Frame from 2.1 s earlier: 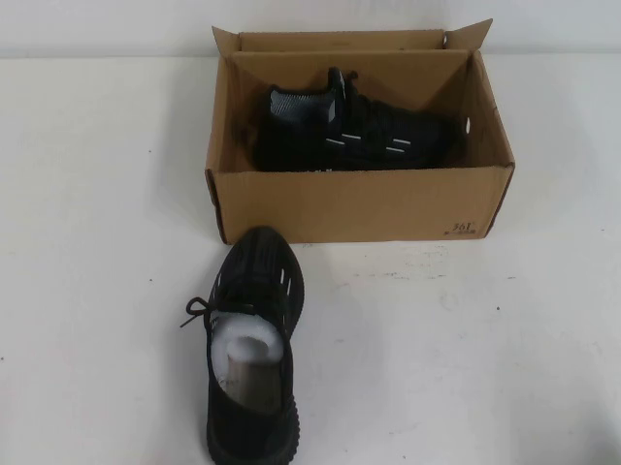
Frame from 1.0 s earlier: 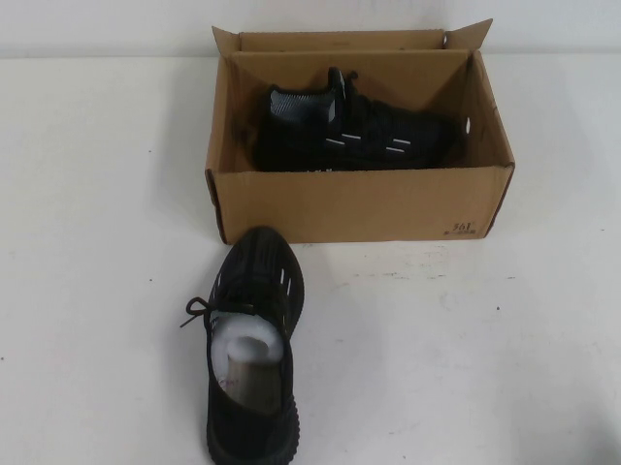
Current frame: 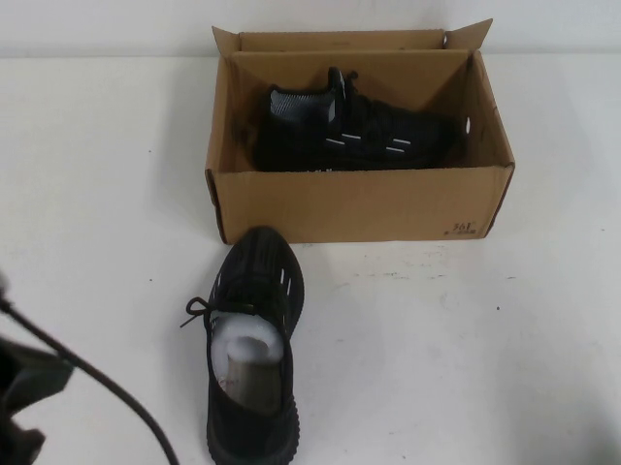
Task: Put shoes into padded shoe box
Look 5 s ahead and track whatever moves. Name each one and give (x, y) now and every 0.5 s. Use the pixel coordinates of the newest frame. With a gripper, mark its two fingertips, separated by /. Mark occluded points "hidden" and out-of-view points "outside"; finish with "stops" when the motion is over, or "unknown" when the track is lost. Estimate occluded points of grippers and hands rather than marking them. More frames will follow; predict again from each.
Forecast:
black sneaker with white stuffing: (254, 347) (254, 347) (254, 347) (254, 347) (254, 347) (254, 347) (254, 347) (252, 349) (252, 352) (259, 335) (281, 227)
robot's left gripper: (53, 381)/(53, 381) (189, 303)/(189, 303) (236, 270)/(236, 314) (262, 289)/(255, 331) (255, 298)/(248, 336) (254, 294)/(245, 332) (262, 292)/(256, 326) (261, 311)/(259, 322) (263, 307)/(263, 309) (255, 294)/(256, 296) (283, 231)/(285, 231)

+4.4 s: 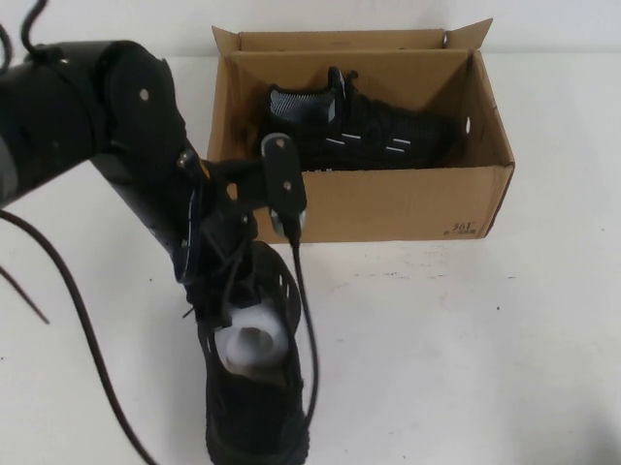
black sneaker with white stuffing: (254, 357) (277, 249) (299, 141) (349, 96) (353, 114) (353, 133) (353, 151) (353, 158) (352, 166) stops
robot's left gripper: (257, 300)/(257, 301) (278, 254)/(279, 255) (270, 92)/(271, 92) (329, 48)/(330, 48) (345, 79)/(347, 79) (361, 99)/(363, 99) (381, 126)/(382, 126) (386, 112)/(388, 112) (386, 147)/(388, 147) (384, 159)/(386, 159) (370, 142)/(410, 147)

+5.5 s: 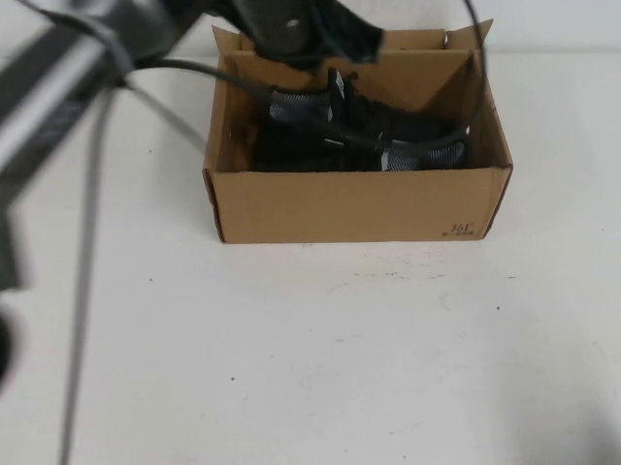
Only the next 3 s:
robot's left gripper: (314, 62)/(320, 63) (179, 63)/(179, 64) (140, 131)/(140, 131) (157, 123)/(157, 123) (68, 134)/(68, 134) outside outside

